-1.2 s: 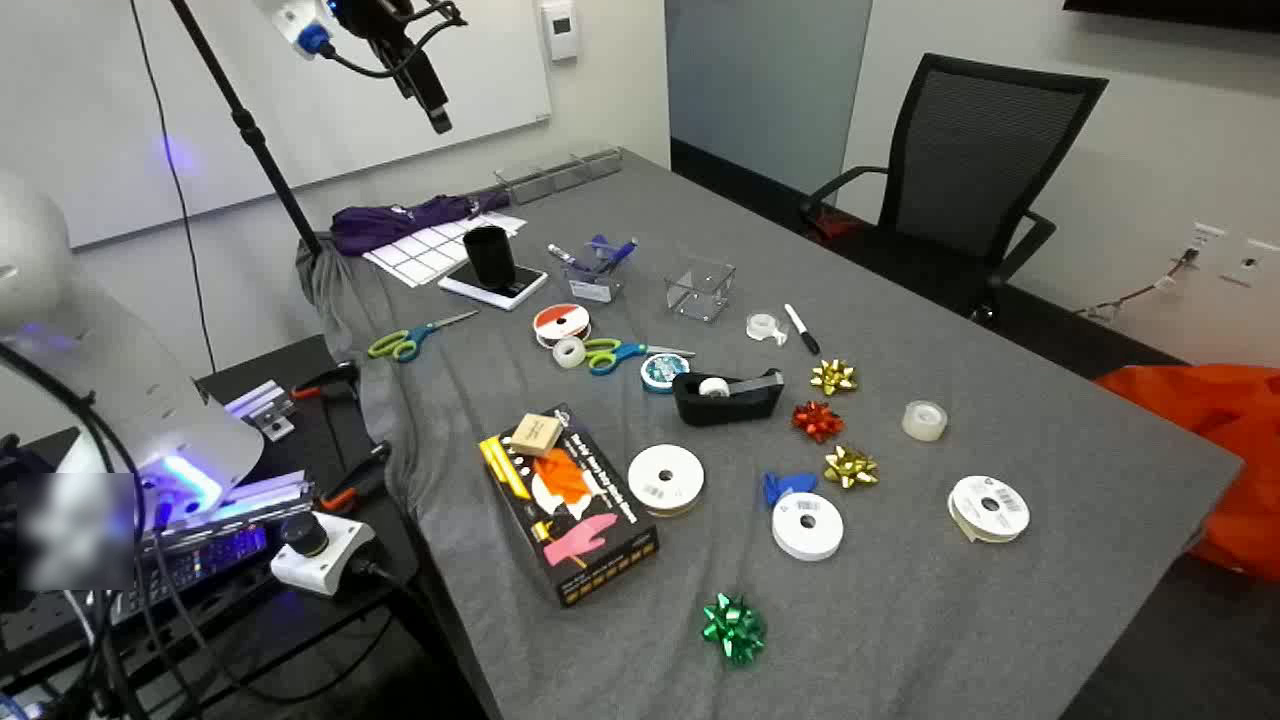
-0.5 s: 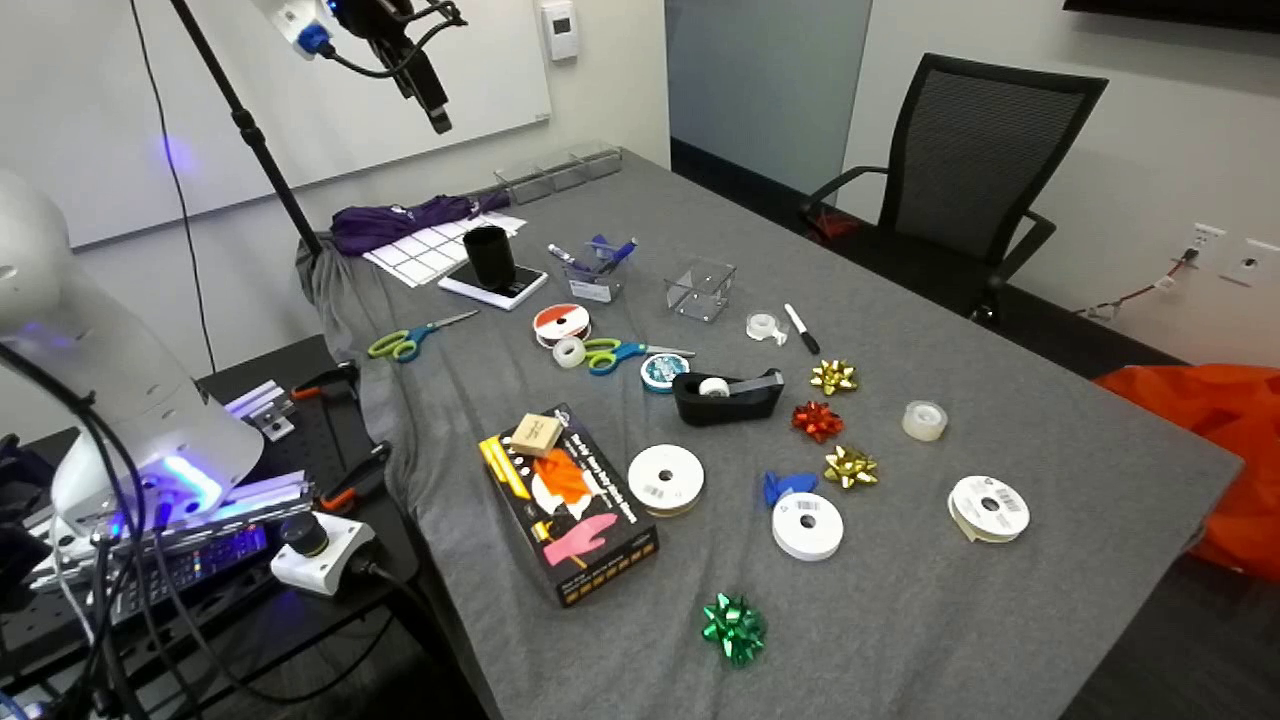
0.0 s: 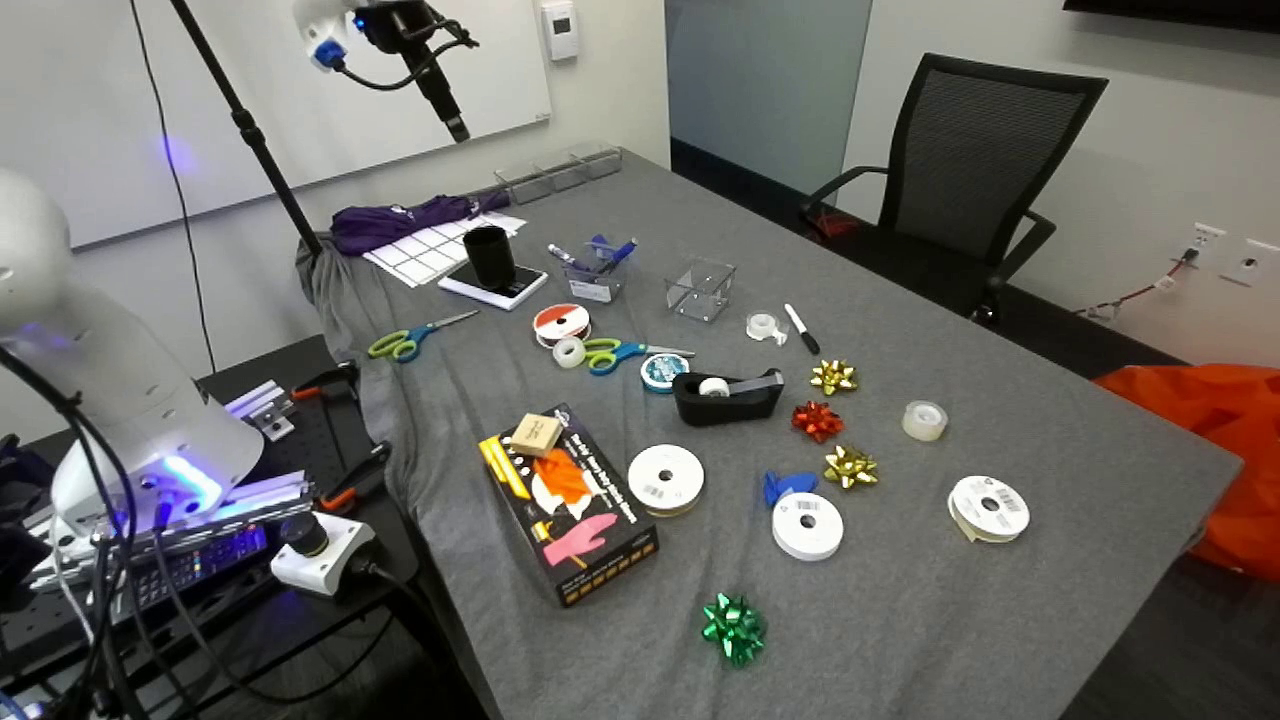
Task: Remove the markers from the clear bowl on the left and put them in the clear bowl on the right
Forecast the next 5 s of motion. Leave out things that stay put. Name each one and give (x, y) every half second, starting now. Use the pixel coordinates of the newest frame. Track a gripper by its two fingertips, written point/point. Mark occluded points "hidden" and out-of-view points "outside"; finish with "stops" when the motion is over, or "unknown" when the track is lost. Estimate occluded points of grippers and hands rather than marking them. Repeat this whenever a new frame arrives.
gripper: (464, 134)/(445, 104) (501, 172)/(504, 143) (543, 192)/(554, 160) (565, 208)/(582, 177) (593, 217)/(613, 187) (618, 233)/(641, 206) (622, 236)/(644, 209) (621, 253)/(645, 227) (620, 271)/(645, 246) (629, 276)/(644, 260) (633, 274)/(642, 265)

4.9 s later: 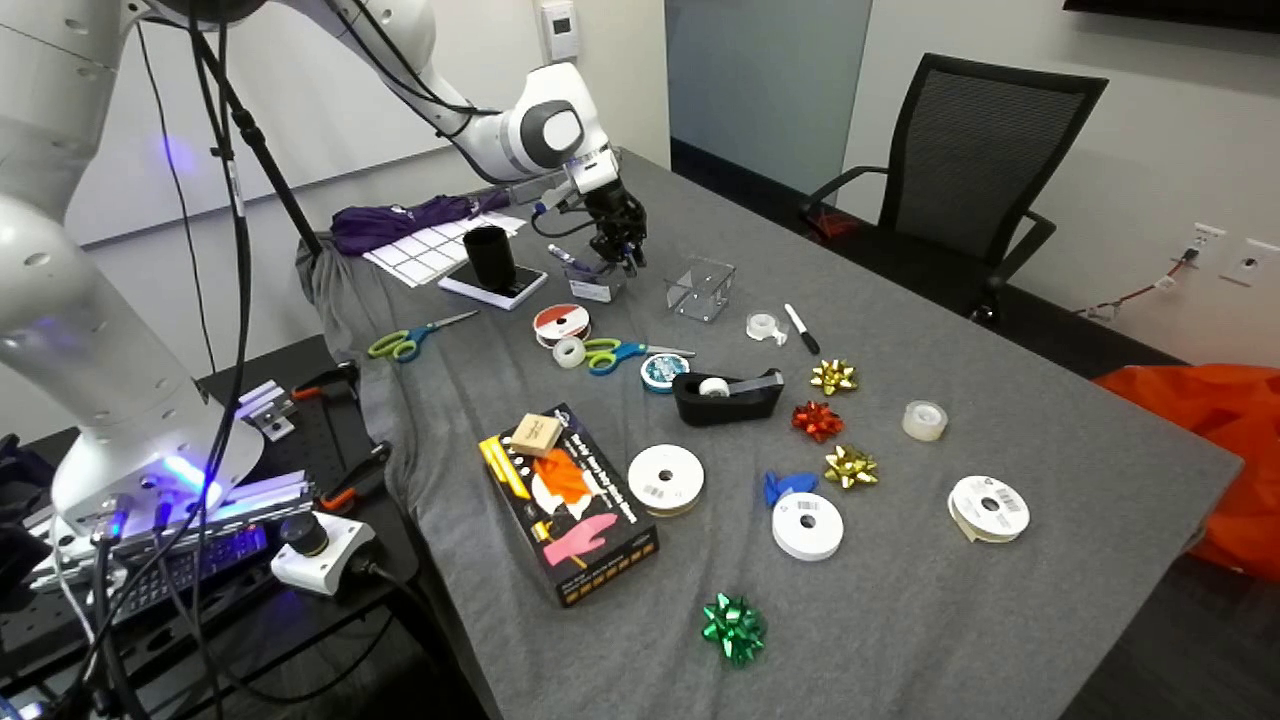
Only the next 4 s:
gray marker with blue cap: (608, 266) (608, 260) (609, 228) (620, 198) (650, 198) (691, 211) (693, 239) (693, 267) (692, 296)
gripper: (633, 274)/(642, 265) (633, 270)/(641, 261) (635, 238)/(643, 229) (649, 203)/(657, 192) (681, 207)/(692, 197) (718, 223)/(732, 215) (726, 262)/(740, 255) (723, 272)/(748, 261) (719, 254)/(760, 233)

